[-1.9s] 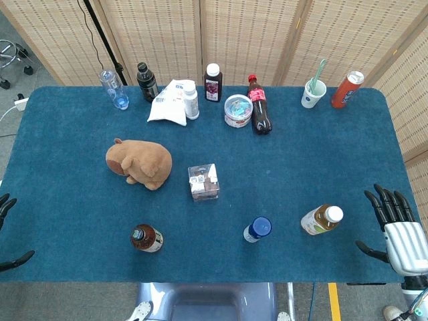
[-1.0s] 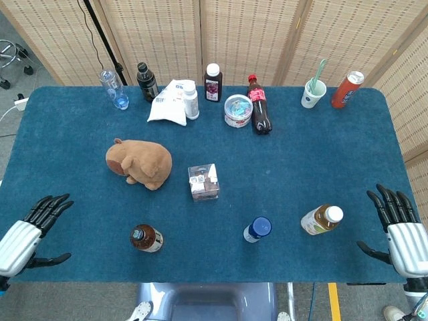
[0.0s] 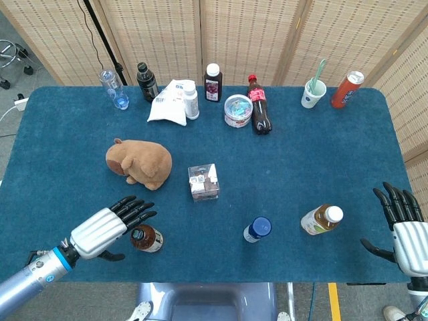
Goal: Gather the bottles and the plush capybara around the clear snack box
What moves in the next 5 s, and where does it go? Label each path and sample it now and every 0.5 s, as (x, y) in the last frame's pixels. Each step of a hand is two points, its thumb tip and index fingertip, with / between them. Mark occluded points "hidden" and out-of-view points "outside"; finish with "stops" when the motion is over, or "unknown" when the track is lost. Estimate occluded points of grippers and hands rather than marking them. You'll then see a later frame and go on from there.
brown bottle with dark cap: (146, 239) (146, 239) (147, 239) (148, 238) (156, 228) (169, 192) (185, 147) (198, 140) (201, 146) (201, 150) (205, 152)
left robot hand: (124, 256)/(156, 213) (133, 256)/(170, 215) (136, 256)/(169, 217) (139, 250)/(161, 224) (146, 240)/(164, 216) (160, 207)/(174, 179) (178, 159)/(189, 131) (194, 149)/(204, 124) (199, 155)/(208, 131) (199, 160)/(208, 137) (201, 162)/(212, 140)
right robot hand: (360, 239)/(373, 189) (366, 237)/(381, 187) (366, 237)/(382, 186) (366, 237)/(384, 185) (366, 236)/(383, 185) (369, 232)/(386, 181) (375, 224)/(393, 175) (383, 218)/(404, 170) (386, 217)/(409, 169) (385, 218)/(408, 169) (384, 218)/(405, 169)

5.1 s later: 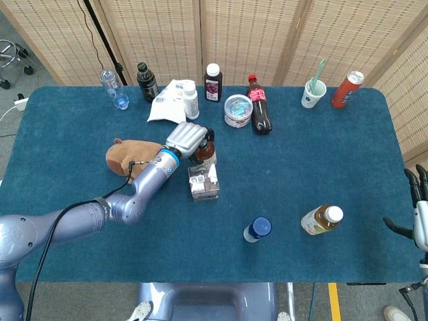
tea bottle with white cap: (321, 219) (321, 219) (321, 219) (321, 219) (321, 219) (321, 219) (321, 219) (321, 219) (321, 218) (316, 212) (285, 187)
left robot hand: (202, 162)/(213, 140) (199, 165)/(219, 125) (194, 160)/(211, 118) (147, 156)/(162, 106) (105, 176)/(117, 122) (81, 193)/(89, 141) (60, 216)/(57, 163) (52, 229)/(41, 177) (50, 229)/(40, 177) (52, 230)/(41, 178) (53, 230)/(44, 179)
right robot hand: (383, 218)/(405, 169) (384, 218)/(405, 169) (382, 219)/(403, 171) (374, 228)/(386, 176) (357, 240)/(351, 187) (339, 240)/(320, 191) (331, 238)/(309, 191) (331, 234)/(311, 192) (330, 231)/(318, 203) (324, 226)/(314, 199) (292, 197)/(282, 173)

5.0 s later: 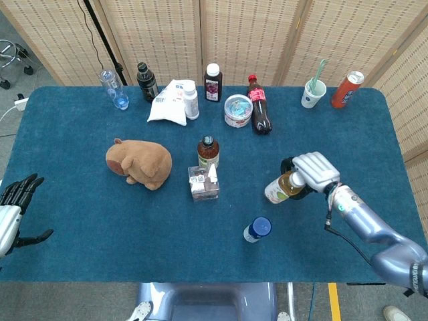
tea bottle with white cap: (285, 187) (251, 177) (246, 171) stops
left robot hand: (53, 230)/(44, 179) (53, 230)/(45, 179) (54, 230)/(46, 179) (58, 229)/(52, 178) (58, 229)/(51, 177) (57, 229)/(50, 178) (56, 230)/(49, 178) (57, 231)/(52, 179) (58, 231)/(53, 179) (55, 231)/(49, 179) (54, 231)/(47, 179)
right robot hand: (292, 197)/(282, 173) (256, 185)/(248, 161) (251, 181)/(242, 158) (251, 182)/(242, 157) (248, 183)/(239, 159) (246, 184)/(233, 149) (251, 191)/(231, 144) (278, 206)/(257, 156) (282, 241)/(256, 193) (270, 241)/(245, 201) (263, 238)/(247, 214)

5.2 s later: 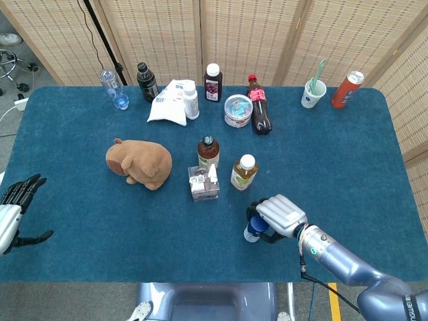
small bottle with blue cap: (256, 228) (253, 229) (232, 219) (214, 207) (210, 203) stops
left robot hand: (53, 231)/(47, 179) (54, 232)/(47, 179) (54, 232)/(47, 180) (53, 232)/(47, 180) (51, 232)/(44, 179) (49, 231)/(42, 179) (49, 231)/(41, 178) (54, 226)/(47, 174) (73, 211)/(74, 161) (101, 193)/(112, 146) (126, 182)/(142, 139)
right robot hand: (261, 236)/(248, 219) (256, 237)/(244, 221) (235, 228)/(223, 210) (217, 217)/(205, 199) (211, 213)/(200, 195) (213, 221)/(195, 190) (216, 230)/(189, 184) (235, 225)/(209, 177) (294, 223)/(275, 174) (350, 230)/(345, 181) (357, 236)/(358, 188)

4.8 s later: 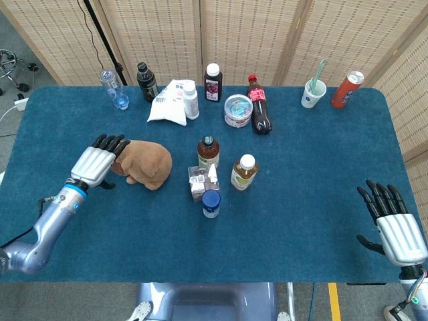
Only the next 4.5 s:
plush capybara: (140, 163) (142, 166) (144, 173) (141, 183) (142, 191) (158, 191) (163, 187) (169, 185) stops
left robot hand: (115, 185)/(130, 141) (138, 179)/(156, 139) (143, 184)/(161, 154) (140, 198)/(161, 178) (140, 209)/(163, 194) (156, 208)/(180, 194) (161, 204)/(191, 187) (162, 201)/(190, 184) (147, 193)/(169, 171) (130, 185)/(142, 155)

